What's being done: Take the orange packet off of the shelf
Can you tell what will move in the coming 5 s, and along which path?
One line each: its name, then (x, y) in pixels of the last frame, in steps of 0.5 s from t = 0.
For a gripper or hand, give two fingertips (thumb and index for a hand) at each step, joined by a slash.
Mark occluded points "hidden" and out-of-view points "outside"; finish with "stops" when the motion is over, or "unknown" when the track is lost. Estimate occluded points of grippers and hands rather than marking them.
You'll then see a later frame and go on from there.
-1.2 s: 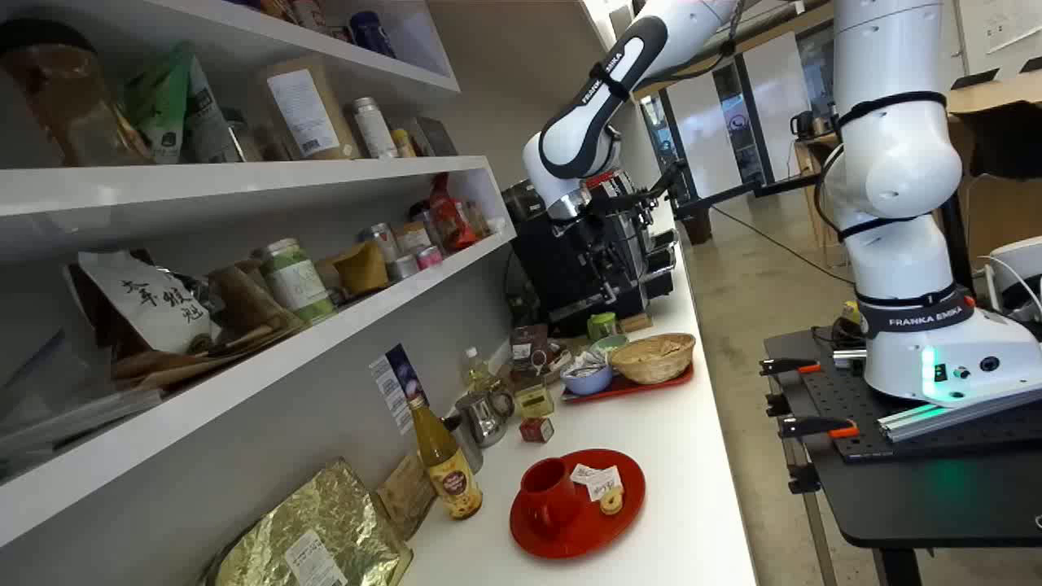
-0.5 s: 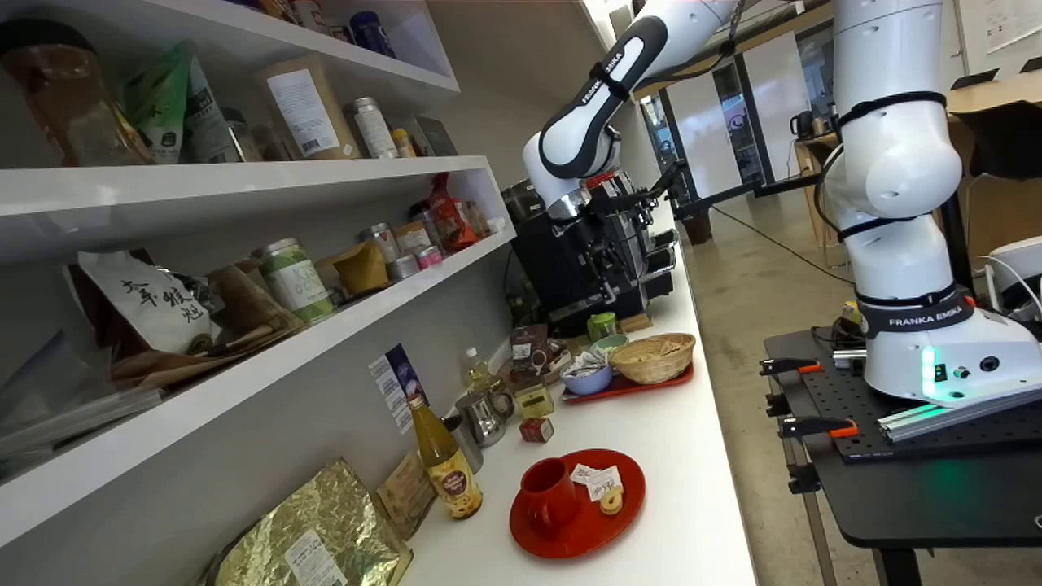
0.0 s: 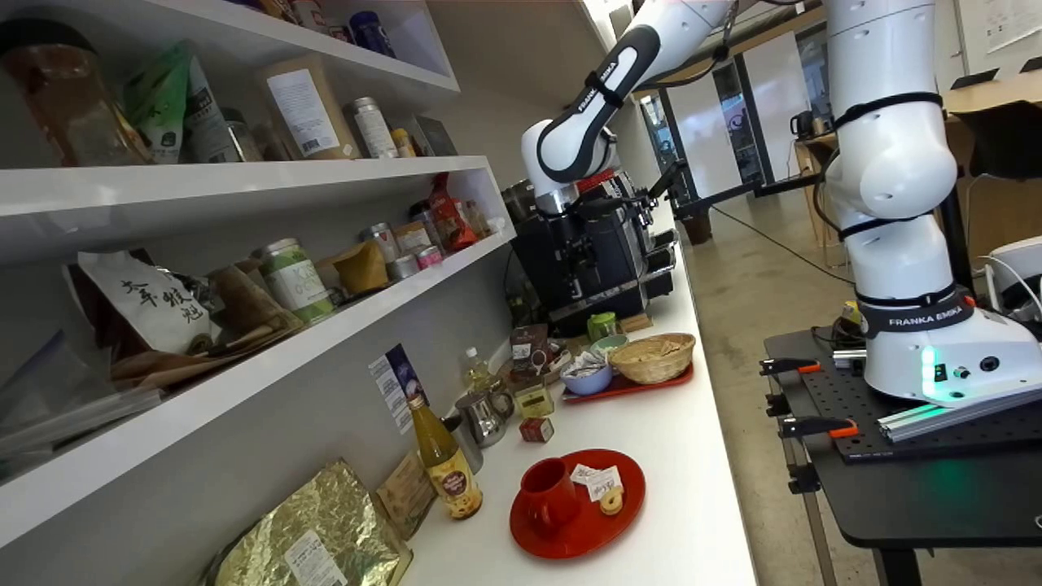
orange Tim Hortons packet: (451, 215) (451, 215) (451, 215) (451, 215) (451, 215) (450, 215) (443, 217) (441, 217) (461, 227) (496, 245) (514, 318)
operator's hand: outside outside (1013, 42)/(995, 52) (983, 47)/(966, 57) (970, 52)/(954, 62) (965, 59)/(949, 68) (977, 55)/(961, 65) outside outside outside outside
gripper: (596, 285)/(579, 298) (543, 246)/(524, 260) (520, 213)/(500, 228) (509, 205)/(489, 219) (485, 207)/(465, 219) (470, 216)/(450, 227) (456, 231)/(445, 237) (448, 234)/(447, 235) (469, 227)/(468, 228) (511, 246)/(511, 247) (538, 324)/(538, 324)

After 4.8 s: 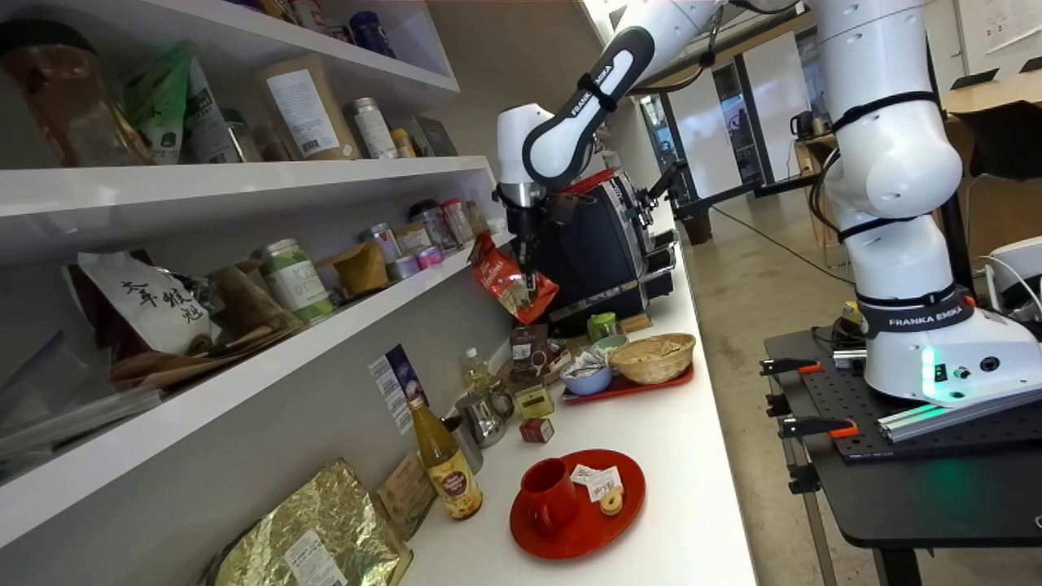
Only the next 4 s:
orange Tim Hortons packet: (511, 280) (502, 385) (476, 490) (451, 571) (404, 584) (418, 584) (441, 581) hidden hidden
gripper: (530, 288)/(530, 289) (541, 390)/(541, 390) (512, 492)/(512, 494) (500, 583)/(501, 584) outside outside outside outside (554, 543)/(591, 584)

